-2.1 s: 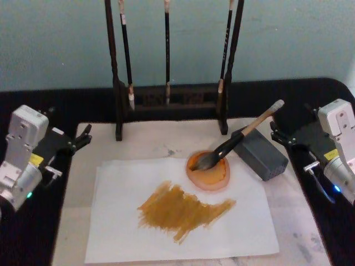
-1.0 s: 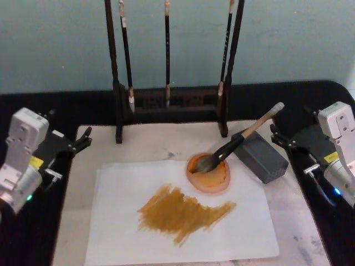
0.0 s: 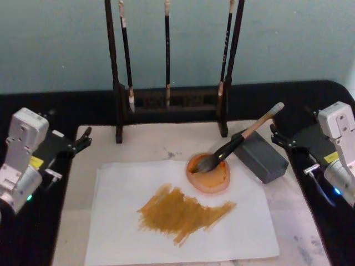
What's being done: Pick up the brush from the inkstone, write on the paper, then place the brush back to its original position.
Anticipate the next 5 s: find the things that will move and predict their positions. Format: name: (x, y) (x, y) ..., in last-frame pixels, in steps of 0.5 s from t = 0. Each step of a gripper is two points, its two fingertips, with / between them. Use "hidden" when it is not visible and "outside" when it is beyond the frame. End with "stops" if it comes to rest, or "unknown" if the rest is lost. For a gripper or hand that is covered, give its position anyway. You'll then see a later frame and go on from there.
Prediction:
right gripper: (272, 126)/(307, 108) (272, 125)/(306, 107) (271, 123)/(306, 106) (274, 121)/(305, 107) (289, 118)/(300, 121) (295, 113)/(294, 126) (291, 109)/(290, 123) (287, 108)/(285, 122) (275, 104)/(273, 121) (265, 100)/(265, 116) (265, 98)/(265, 115)

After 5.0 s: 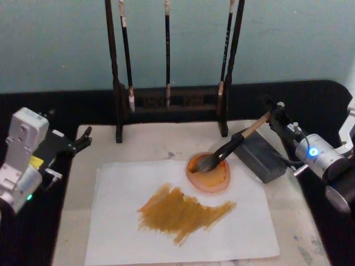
large wooden-handled calligraphy brush: (236, 139) (236, 139) (236, 139) (236, 133) (234, 117) (226, 111) (217, 121) (209, 134) (200, 147) (195, 150) (181, 156)
right gripper: (265, 98)/(265, 115) (265, 102)/(266, 112) (266, 105)/(266, 110) (264, 98)/(265, 102) (260, 77)/(261, 81) (245, 62)/(247, 65) (226, 72)/(229, 72) (208, 88)/(211, 85) (189, 104)/(192, 99) (182, 107)/(185, 101) (163, 120)/(166, 112)

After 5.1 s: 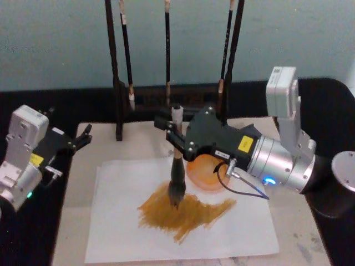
large wooden-handled calligraphy brush: (177, 158) (184, 166) (192, 166) (195, 161) (175, 168) (166, 177) (173, 183) (188, 172) (188, 165) (188, 158) (187, 154)
right gripper: (158, 123)/(162, 115) (167, 132)/(172, 124) (177, 133)/(182, 125) (180, 128)/(184, 120) (161, 132)/(166, 123) (153, 141)/(158, 131) (159, 149)/(163, 139) (175, 137)/(180, 129) (176, 129)/(180, 121) (176, 121)/(181, 113) (177, 116)/(181, 108)

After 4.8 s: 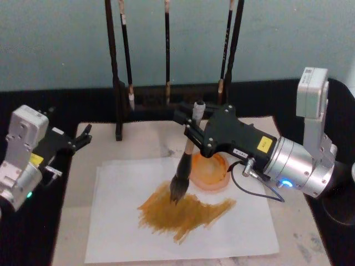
large wooden-handled calligraphy brush: (187, 154) (187, 154) (218, 116) (251, 109) (248, 128) (247, 138) (245, 140) (244, 138) stops
right gripper: (177, 116)/(181, 108) (177, 116)/(181, 108) (222, 70)/(229, 64) (282, 62)/(285, 64) (286, 93)/(287, 96) (281, 104)/(282, 109) (278, 109)/(278, 112) (276, 107)/(276, 111) (273, 103)/(274, 111) (272, 99)/(273, 114) (270, 95)/(272, 117)

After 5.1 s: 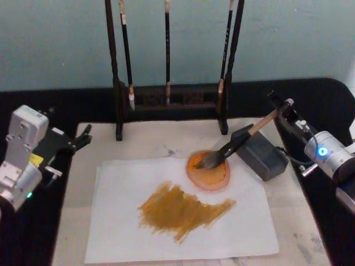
right gripper: (270, 94)/(272, 117) (281, 100)/(286, 115) (276, 83)/(308, 79) (268, 104)/(302, 97) (261, 125)/(296, 114) (259, 129)/(295, 117) stops

